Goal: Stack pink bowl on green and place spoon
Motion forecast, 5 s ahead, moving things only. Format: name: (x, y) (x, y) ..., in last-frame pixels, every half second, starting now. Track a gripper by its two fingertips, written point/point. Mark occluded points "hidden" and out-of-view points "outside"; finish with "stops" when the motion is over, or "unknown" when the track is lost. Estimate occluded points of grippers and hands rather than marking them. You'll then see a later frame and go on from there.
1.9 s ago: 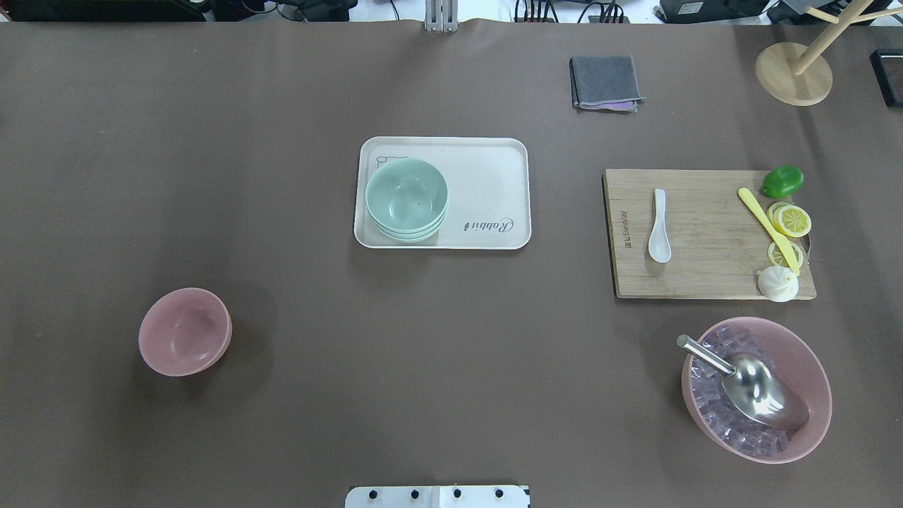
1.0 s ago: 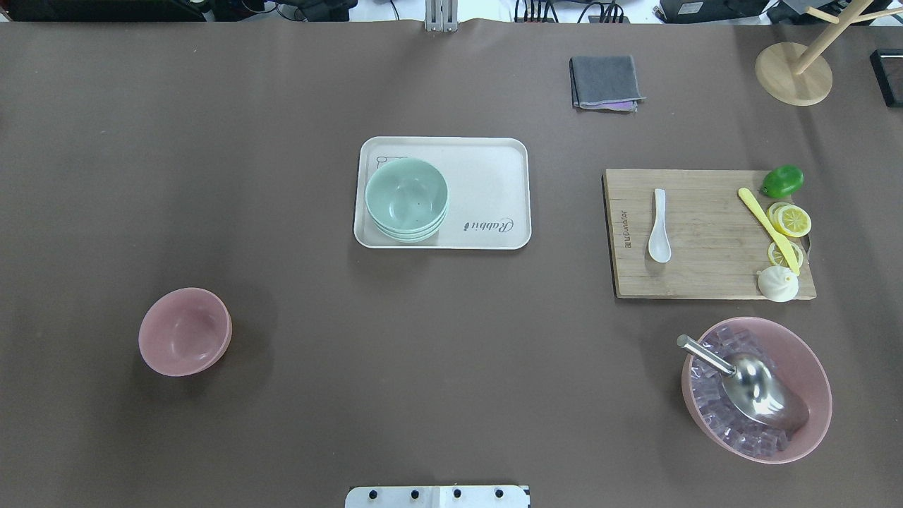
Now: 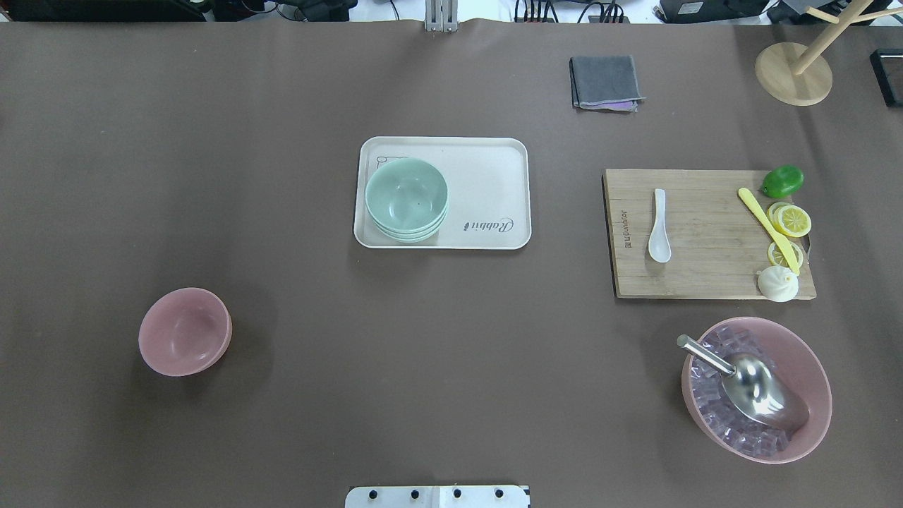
robot's left gripper: outside outside outside outside outside outside outside outside outside outside outside/(31, 160)

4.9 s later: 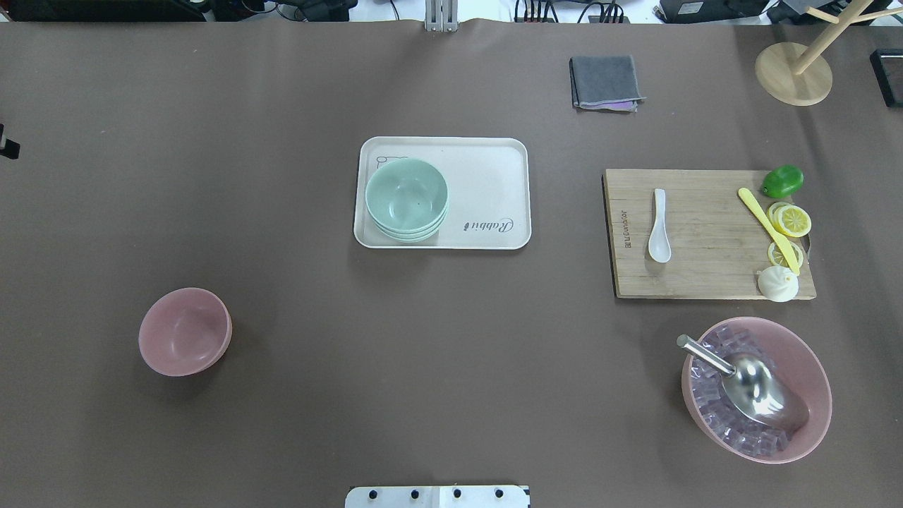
small pink bowl: (185, 332) (185, 332) (185, 332) (185, 332) (185, 332) (185, 332) (166, 308) (175, 217) (232, 117) (293, 83) (316, 87)
robot's left gripper: outside/(18, 156) (66, 224)/(124, 217) (75, 293)/(125, 283) (112, 330)/(162, 321) (125, 333)/(163, 326) (143, 332)/(150, 331) (133, 327)/(135, 327) (124, 241)/(126, 239) (187, 139)/(189, 138) (253, 107)/(255, 106) (269, 111)/(271, 109)
robot's right gripper: outside outside outside outside outside outside outside (764, 175)/(820, 180) (664, 194)/(717, 199) (637, 208)/(686, 212) (637, 215)/(683, 218)

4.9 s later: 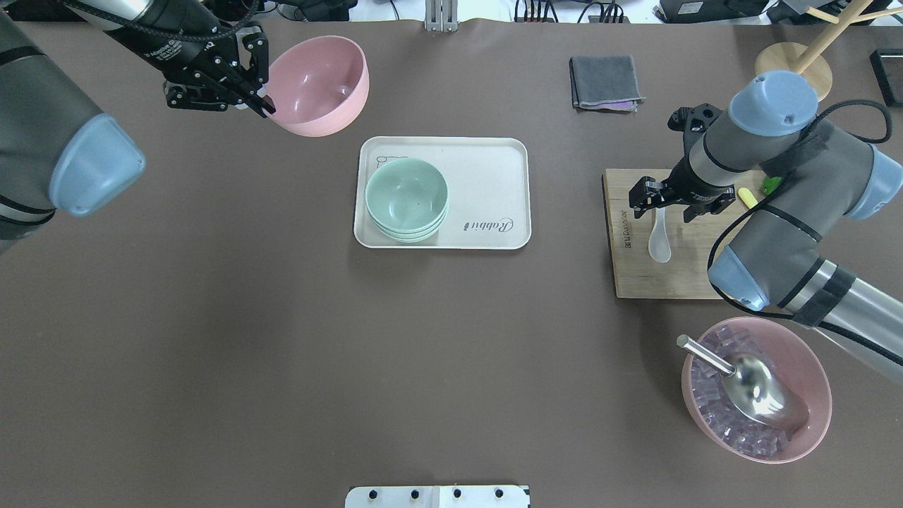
small pink bowl: (316, 86) (319, 90) (323, 93) (349, 107) (391, 143) (406, 160) (405, 168) (404, 172) (404, 178) (405, 185) (406, 191)
white ceramic spoon: (659, 229) (662, 230) (665, 229) (657, 203) (640, 189) (630, 184) (624, 181) (622, 178) stops
robot's left gripper: (268, 111)/(271, 109) (272, 115)/(274, 113) (275, 117)/(278, 115) (298, 125)/(300, 123) (354, 172)/(356, 170) (367, 179)/(369, 178) (366, 185)/(368, 184) (366, 189)/(368, 188) (369, 196)/(371, 195) (370, 198)/(372, 197) (354, 200)/(381, 186)
robot's right gripper: (637, 214)/(683, 218) (650, 219)/(670, 221) (656, 212)/(665, 213) (651, 184)/(660, 185) (629, 167)/(638, 169) (623, 164)/(632, 166) (618, 159)/(627, 162) stops

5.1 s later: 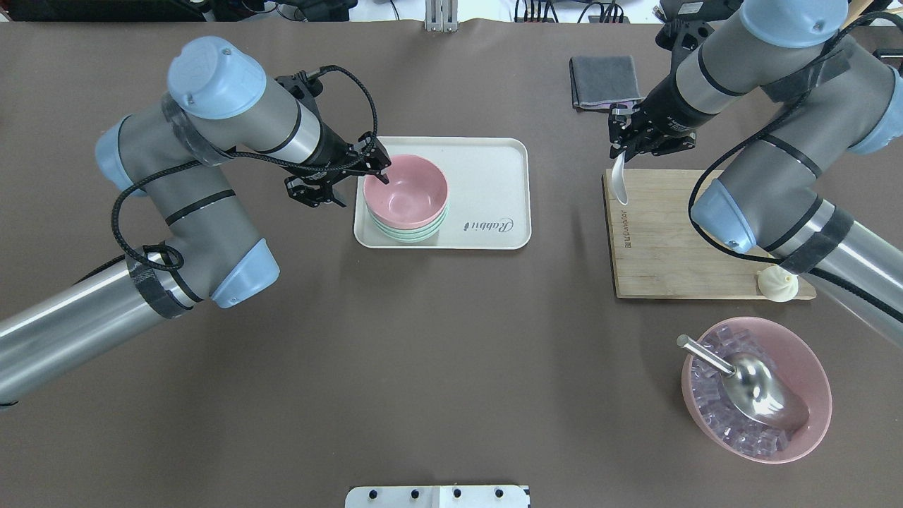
white ceramic spoon: (618, 175) (547, 170) (476, 166) (422, 165) (417, 174) (416, 182) stops
robot's left gripper: (349, 198)/(382, 180) (262, 152)/(309, 121) (105, 156)/(156, 137) (85, 161)/(137, 145) (87, 162)/(139, 146) (86, 153)/(138, 137) (81, 141)/(133, 126) (78, 145)/(131, 130) outside/(45, 117) outside outside
robot's right gripper: (612, 154)/(620, 157) (558, 123)/(567, 127) (467, 117)/(476, 122) (421, 140)/(430, 144) (417, 143)/(428, 148) (415, 127)/(466, 151) (562, 115)/(618, 129) (733, 133)/(790, 119) (876, 176)/outside outside outside

